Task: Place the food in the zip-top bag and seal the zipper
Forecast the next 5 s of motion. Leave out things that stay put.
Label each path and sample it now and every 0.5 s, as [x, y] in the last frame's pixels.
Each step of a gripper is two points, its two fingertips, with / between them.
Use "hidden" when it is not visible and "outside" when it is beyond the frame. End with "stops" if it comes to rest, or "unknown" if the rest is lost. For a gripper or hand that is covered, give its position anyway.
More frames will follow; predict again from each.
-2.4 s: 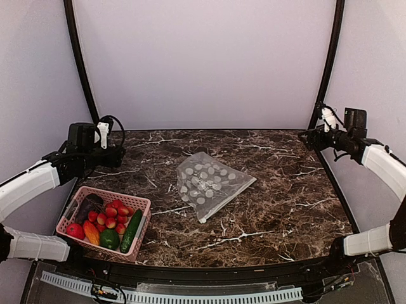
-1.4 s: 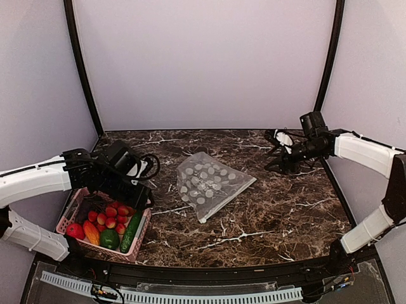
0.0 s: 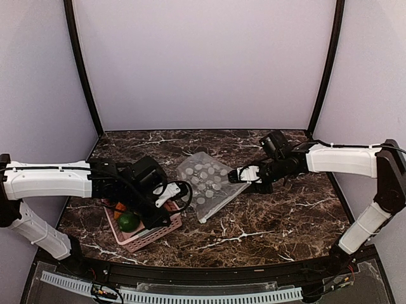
pink plastic basket: [141, 210] [141, 210] [141, 210] [141, 210] [151, 205] [170, 196] [180, 191] stops
clear dotted zip-top bag: [210, 184] [210, 184] [208, 182] [211, 176] [229, 164] [243, 161] [248, 154] [248, 143] [251, 139] [251, 139] [253, 143]
green avocado: [128, 222] [128, 224] [128, 224] [128, 224] [136, 219] [155, 206] [164, 200] stops
orange-red mango: [121, 208] [121, 208] [121, 208] [121, 208] [133, 201] [155, 189] [167, 184] stops
red apple: hidden hidden [114, 196] [114, 196] [128, 189] [152, 177] [164, 171] [164, 171] hidden hidden hidden
dark purple eggplant: hidden hidden [139, 187] [139, 187] [154, 183] [179, 176] [191, 173] stops
bunch of small red fruits: hidden [148, 210] [148, 210] [148, 210] [159, 207] [179, 199] [190, 195] stops
green cucumber: [145, 234] [145, 234] [145, 234] [145, 234] [151, 231] [166, 221] [174, 215] stops
robot's left gripper: [167, 219]/[170, 224] [137, 190]/[154, 198] [97, 194]/[117, 190] [93, 208]/[108, 200] [112, 204]/[116, 203] [150, 181]/[152, 181] [144, 160]/[158, 156] [206, 143]/[223, 141] [236, 139]/[251, 134] [237, 147]/[242, 144] [245, 144]/[246, 144]
robot's right gripper: [244, 192]/[242, 182] [241, 197]/[239, 187] [236, 189]/[236, 186] [240, 178]/[240, 177] [253, 169]/[253, 168] [270, 158]/[270, 157] [269, 146]/[269, 145] [262, 129]/[263, 129] [264, 134]/[264, 134] [262, 140]/[263, 140] [256, 144]/[261, 141]

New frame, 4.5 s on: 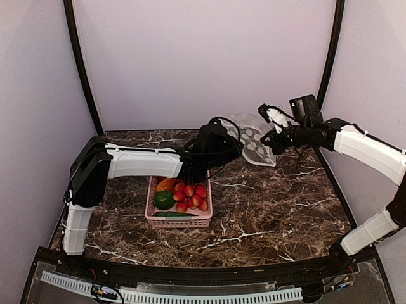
clear dotted zip-top bag: [251, 139] [254, 144] [256, 148] [259, 143] [280, 125] [275, 142] [271, 149] [269, 153] stops
green avocado: [164, 200] [164, 200] [164, 200] [164, 200] [164, 200] [164, 200] [164, 200] [165, 201] [165, 201] [158, 198] [176, 178]
robot's left gripper: [238, 147]/[242, 145] [245, 144]/[246, 144] [245, 147]/[245, 147] [240, 150]/[251, 146] [204, 146]/[219, 145] [171, 170]/[187, 173] [156, 181]/[173, 189] [160, 189]/[172, 202] [161, 195]/[168, 206] [155, 193]/[163, 203] [163, 173]/[172, 182]
robot's right gripper: [262, 141]/[262, 140] [256, 144]/[261, 140] [259, 139]/[262, 137] [266, 134]/[266, 134] [289, 117]/[289, 116] [273, 148]/[274, 147] [272, 149]/[272, 149] [271, 150]/[272, 150] [271, 150]/[272, 150] [271, 150]/[272, 150] [272, 146]/[272, 146]

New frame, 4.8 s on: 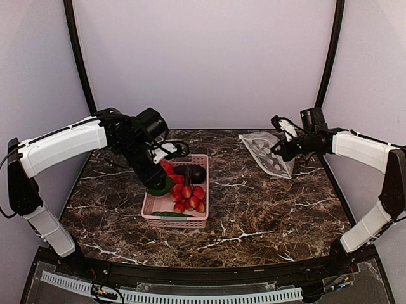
clear dotted zip-top bag: [269, 153] [264, 152] [260, 152] [264, 154] [268, 156] [267, 156] [269, 149] stops
green avocado: [159, 185] [211, 162] [249, 147] [250, 148] [254, 145] [270, 166] [277, 173] stops
robot's left gripper: [155, 178]/[164, 188] [215, 157]/[223, 162] [243, 150]/[252, 147] [242, 150]/[251, 145] [248, 146]/[257, 141] [249, 148]/[264, 142] [226, 141]/[242, 143] [168, 176]/[184, 187] [150, 174]/[162, 185] [160, 180]/[167, 189] [160, 183]/[167, 193]
robot's right gripper: [272, 150]/[272, 150] [267, 142]/[268, 142] [262, 145]/[262, 145] [262, 141]/[262, 141] [263, 142]/[263, 142] [268, 138]/[268, 138] [274, 132]/[275, 132] [275, 141]/[275, 141] [279, 143]/[279, 142] stops

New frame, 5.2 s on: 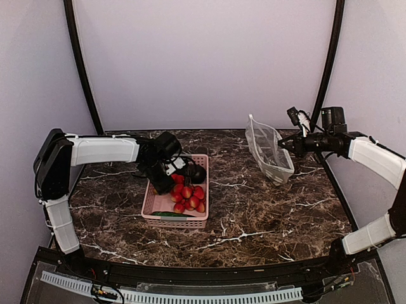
clear dotted zip-top bag: [269, 150] [269, 150] [269, 150] [270, 148] [266, 138] [253, 141] [248, 152] [248, 152] [251, 150] [253, 151] [254, 155]
green avocado: [277, 173] [277, 173] [277, 173] [277, 172] [272, 163] [257, 157] [249, 163] [250, 163] [253, 165] [260, 172] [265, 176]
orange-red mango: [166, 184] [165, 185] [163, 184] [160, 174] [166, 155] [195, 149] [219, 152] [238, 146] [244, 146] [245, 145] [248, 153]
robot's left gripper: [160, 180]/[168, 191] [161, 181]/[169, 192] [161, 181]/[167, 190] [154, 171]/[161, 180] [157, 158]/[165, 166] [187, 151]/[196, 156] [222, 156]/[228, 159] [241, 148]/[246, 146] [243, 152]/[249, 148] [242, 155]/[248, 149] [242, 149]/[250, 138]
robot's right gripper: [279, 143]/[279, 143] [279, 143]/[279, 143] [279, 143]/[279, 143] [279, 143]/[279, 143] [279, 124]/[279, 124] [261, 131]/[261, 130] [251, 142]/[251, 142] [249, 142]/[249, 142] [253, 136]/[254, 136] [256, 137]/[256, 137] [254, 141]/[254, 141]

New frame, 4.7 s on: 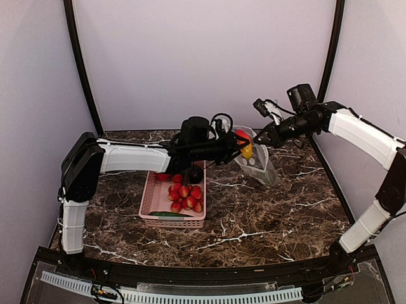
clear dotted zip-top bag: [254, 154] [255, 156] [261, 146] [265, 146] [262, 159] stops
green avocado: [265, 175] [265, 176] [268, 170] [270, 162] stops
orange-red mango: [244, 144] [251, 162] [258, 160] [261, 155] [259, 161] stops
robot's left gripper: [242, 151]/[249, 143] [243, 150]/[250, 139] [253, 150]/[260, 144] [216, 161]/[228, 163] [181, 178]/[193, 186] [154, 172]/[166, 179] [157, 161]/[171, 166] [158, 160]/[172, 165] [156, 162]/[171, 168] [158, 165]/[172, 171] [159, 167]/[170, 172]
robot's right gripper: [254, 141]/[255, 141] [254, 142]/[254, 142] [268, 133]/[268, 133] [276, 127]/[276, 126] [271, 146]/[272, 146] stops

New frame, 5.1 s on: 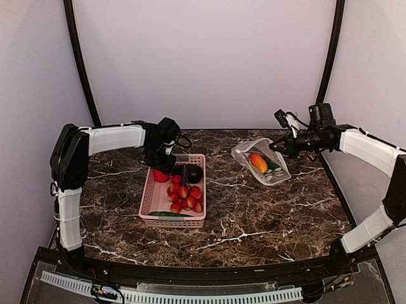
clear dotted zip-top bag: [262, 161] [261, 163] [262, 153] [260, 153] [257, 157] [255, 162] [254, 163] [261, 151] [266, 160] stops
green avocado: [270, 162] [266, 166] [270, 161] [269, 164] [265, 169] [262, 181] [261, 184] [268, 177] [273, 169] stops
orange-red mango: [259, 163] [258, 164] [259, 160] [256, 163] [253, 168] [251, 176] [251, 177] [258, 168] [264, 167] stops
red apple: [161, 174] [183, 154] [232, 156] [250, 157] [257, 155] [246, 165] [247, 166] [252, 156] stops
robot's left gripper: [158, 167]/[170, 172] [169, 141]/[181, 146] [227, 149]/[237, 155] [248, 146]/[260, 149] [248, 148]/[261, 150] [238, 146]/[256, 150] [246, 143]/[263, 149] [213, 140]/[232, 148] [174, 154]/[188, 154] [183, 155]/[196, 157] [189, 158]/[198, 166]
robot's right gripper: [270, 147]/[270, 146] [270, 148]/[270, 148] [270, 139]/[270, 138] [265, 137]/[265, 137] [262, 140]/[262, 139] [261, 137]/[261, 137] [263, 135]/[263, 135] [275, 125]/[276, 125] [277, 145]/[277, 144] stops

